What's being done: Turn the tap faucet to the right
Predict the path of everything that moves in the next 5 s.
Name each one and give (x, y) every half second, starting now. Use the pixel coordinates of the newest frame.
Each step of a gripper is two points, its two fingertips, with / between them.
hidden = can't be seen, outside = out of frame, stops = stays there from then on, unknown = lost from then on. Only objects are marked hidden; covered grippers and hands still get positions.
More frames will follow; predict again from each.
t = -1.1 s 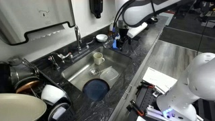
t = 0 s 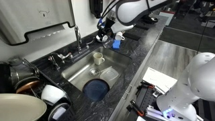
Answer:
chrome gooseneck faucet spout: (78, 37) (78, 37) (78, 37) (78, 37) (79, 36) (81, 35) (83, 35) stops
gripper: (111, 37)/(101, 40) (96, 34)/(87, 38) (86, 32)/(76, 36) (87, 33)/(77, 37) (93, 35)/(82, 38) (99, 36)/(88, 36) (100, 36)/(90, 36) (100, 37)/(90, 37) (114, 37)/(105, 38) (131, 39)/(123, 41) (130, 42)/(124, 46)

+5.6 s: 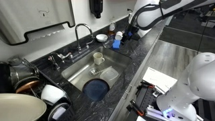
gripper: (128, 39)/(123, 44) (115, 27)/(111, 34) (97, 19)/(94, 26) (88, 14)/(85, 19) (95, 20)/(94, 24) (95, 21)/(93, 25) (95, 21)/(91, 24) (92, 24)/(88, 27) (96, 25)/(91, 31) (97, 26)/(92, 31) (96, 28)/(91, 32)

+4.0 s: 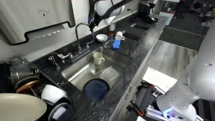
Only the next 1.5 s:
gripper: (96, 25)/(91, 31) (97, 26)/(92, 31) (96, 28)/(91, 32) (101, 27)/(97, 30)

